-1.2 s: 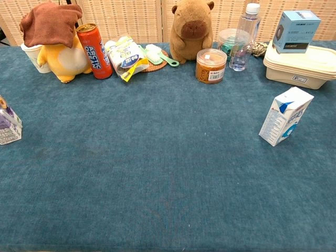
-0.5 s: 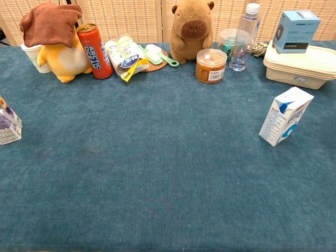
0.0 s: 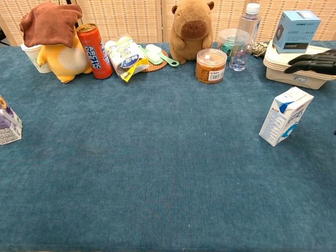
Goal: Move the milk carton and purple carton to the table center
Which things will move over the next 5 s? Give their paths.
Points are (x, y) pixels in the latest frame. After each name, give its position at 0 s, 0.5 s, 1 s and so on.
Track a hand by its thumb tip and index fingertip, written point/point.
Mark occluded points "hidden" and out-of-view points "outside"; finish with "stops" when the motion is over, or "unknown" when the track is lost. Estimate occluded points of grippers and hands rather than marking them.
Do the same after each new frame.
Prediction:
white and blue milk carton: (286, 116) (286, 116) (264, 106) (213, 97) (161, 108) (158, 114) (164, 115) stops
left robot hand: outside outside outside outside outside outside outside outside outside (1, 138)/(12, 92) (2, 137)/(16, 104)
right robot hand: (334, 133)/(285, 72) (307, 117)/(280, 94) (278, 99)/(259, 83) (225, 90)/(207, 72) (169, 102)/(154, 84) (167, 112)/(141, 72) (194, 104)/(162, 44) (269, 51)/(262, 0) outside outside outside

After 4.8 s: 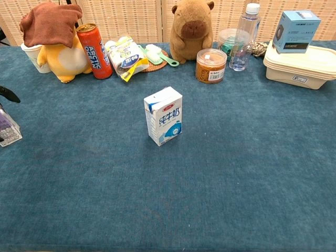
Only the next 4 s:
purple drink carton: (2, 123) (1, 123) (1, 122) (20, 98) (98, 88) (109, 110) (111, 121) (114, 121) (114, 121)
left robot hand: (3, 140)/(19, 101) (1, 134)/(11, 107) (0, 132)/(5, 110) (20, 110)/(26, 88) (97, 102)/(108, 82) (108, 124)/(119, 105) (109, 134)/(125, 111) (100, 128)/(129, 84) (83, 122)/(119, 56)

